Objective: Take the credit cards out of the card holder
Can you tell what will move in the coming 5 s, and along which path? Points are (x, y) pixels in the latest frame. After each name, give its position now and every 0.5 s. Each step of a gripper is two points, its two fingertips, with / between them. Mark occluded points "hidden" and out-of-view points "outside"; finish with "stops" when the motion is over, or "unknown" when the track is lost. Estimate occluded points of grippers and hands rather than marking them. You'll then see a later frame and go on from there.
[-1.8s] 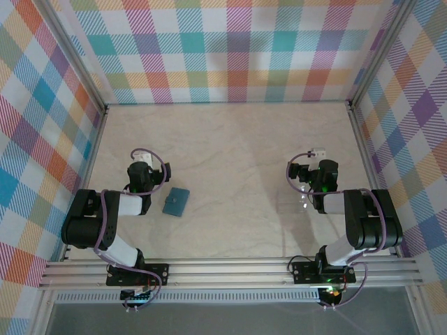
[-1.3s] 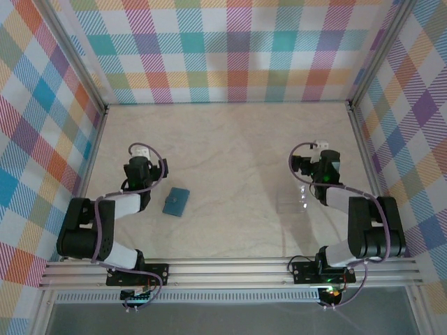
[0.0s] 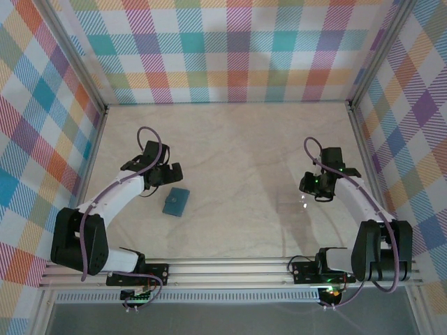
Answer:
teal card holder: (176, 202) (176, 202) (176, 202) (176, 202) (176, 202) (176, 202) (183, 201) (197, 203) (210, 210) (216, 213) (216, 213)
clear plastic tray: (291, 202) (290, 196) (265, 179) (225, 160) stops
robot's left gripper: (154, 176)/(178, 173) (152, 176)/(177, 173) (154, 179)/(178, 175) (158, 187)/(182, 183) (162, 195)/(186, 191) (165, 201)/(189, 198) (176, 202)/(198, 203) (196, 208)/(212, 210) (208, 217)/(227, 223) (199, 209)/(215, 211) (202, 213)/(210, 213)
robot's right gripper: (308, 185)/(313, 187) (309, 187)/(309, 187) (284, 165)/(284, 165) (243, 144)/(243, 144) (240, 147)/(241, 147) (237, 148)/(244, 148) (239, 146)/(247, 147) (247, 165)/(255, 166) (251, 182)/(260, 184) (232, 191)/(240, 194) (222, 197)/(228, 199)

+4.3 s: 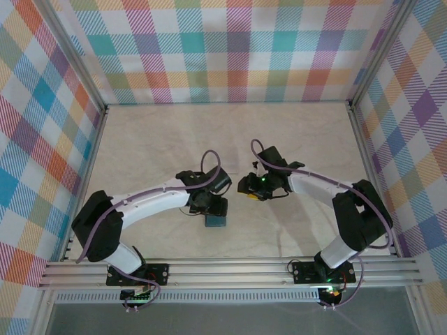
teal card holder: (216, 213) (216, 213) (215, 212) (214, 213) (213, 214) (213, 214) (216, 214) (223, 215) (227, 215) stops
robot's left gripper: (205, 208)/(222, 212) (202, 212)/(212, 212) (203, 214)/(209, 214) (204, 211)/(211, 212) (209, 210)/(218, 211) (211, 210)/(215, 211) (209, 208)/(210, 208) (204, 210)/(205, 210) (206, 213)/(206, 213) stops
robot's right gripper: (241, 188)/(250, 192) (224, 196)/(231, 199) (221, 197)/(226, 199) (223, 198)/(224, 199) (223, 199)/(224, 199) (223, 199)/(224, 199) (225, 199)/(226, 199) (232, 199)/(235, 199) (229, 198)/(242, 199) (219, 202)/(243, 201) (219, 206)/(242, 203)

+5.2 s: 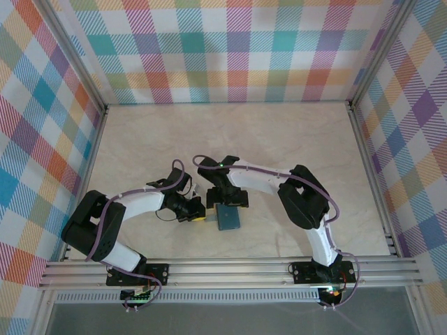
pale pink credit card: hidden hidden hidden hidden hidden (226, 219) (226, 217) (226, 216) (228, 212) (225, 208) (227, 207)
robot's left gripper: (206, 216)/(207, 216) (206, 216)/(207, 216) (206, 216)/(207, 216) (206, 216)/(207, 216) (205, 216)/(206, 216) (202, 217)/(203, 217) (196, 214)/(201, 213) (205, 201)/(212, 200) (214, 206)/(218, 206) stops
robot's right gripper: (218, 203)/(241, 201) (221, 200)/(244, 198) (223, 200)/(246, 197) (226, 198)/(248, 195) (231, 199)/(250, 197) (238, 202)/(251, 202) (241, 199)/(246, 200) (243, 193)/(245, 193) (244, 189)/(245, 189) (243, 186)/(244, 186) (245, 190)/(260, 192)

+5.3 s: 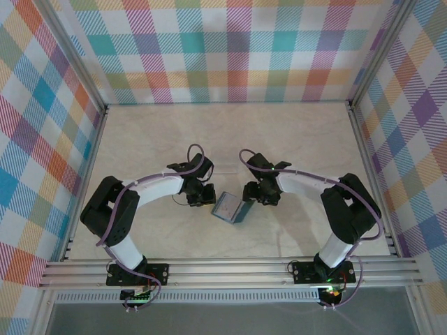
teal card holder: (232, 208) (231, 208) (227, 205) (223, 205) (222, 206) (224, 206) stops
pale pink credit card: (228, 207) (228, 207) (224, 204) stops
robot's right gripper: (251, 195)/(268, 196) (248, 199)/(259, 202) (246, 194)/(247, 195) (237, 192)/(238, 192) (237, 192)/(238, 192) (237, 192)/(242, 191) (245, 199)/(259, 193) (249, 200)/(268, 190) (246, 195)/(264, 186) (239, 188)/(250, 186) (233, 198)/(239, 198)

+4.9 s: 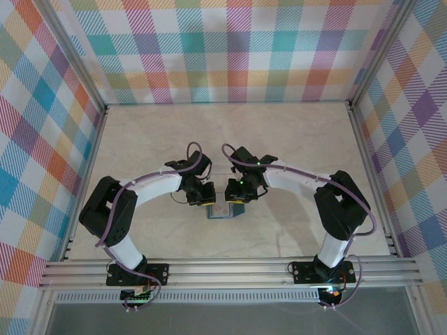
pale pink credit card: (221, 205) (221, 205) (221, 205) (221, 205) (222, 205) (222, 205) (223, 204) (223, 204) (223, 204) (227, 204) (230, 203)

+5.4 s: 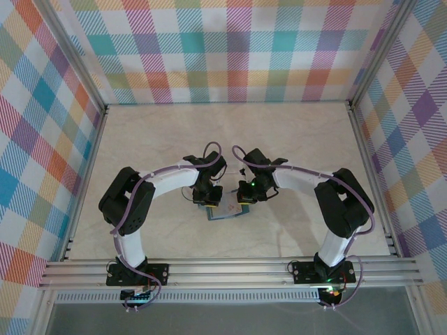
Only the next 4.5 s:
pale pink credit card: (233, 203) (236, 202) (235, 202) (234, 202) (236, 199) (228, 181) (223, 167) stops
robot's left gripper: (215, 205)/(216, 205) (215, 205)/(216, 205) (215, 205)/(216, 205) (215, 205)/(217, 205) (210, 198)/(213, 199) (198, 199)/(201, 199) (194, 203)/(197, 203) stops
robot's right gripper: (243, 198)/(243, 198) (244, 198)/(245, 198) (239, 197)/(240, 197) (239, 197)/(239, 197) (241, 194)/(242, 194) (236, 177)/(237, 176) (232, 158)/(233, 158) (232, 154)/(232, 154) (233, 161)/(233, 160) (231, 159)/(231, 158)

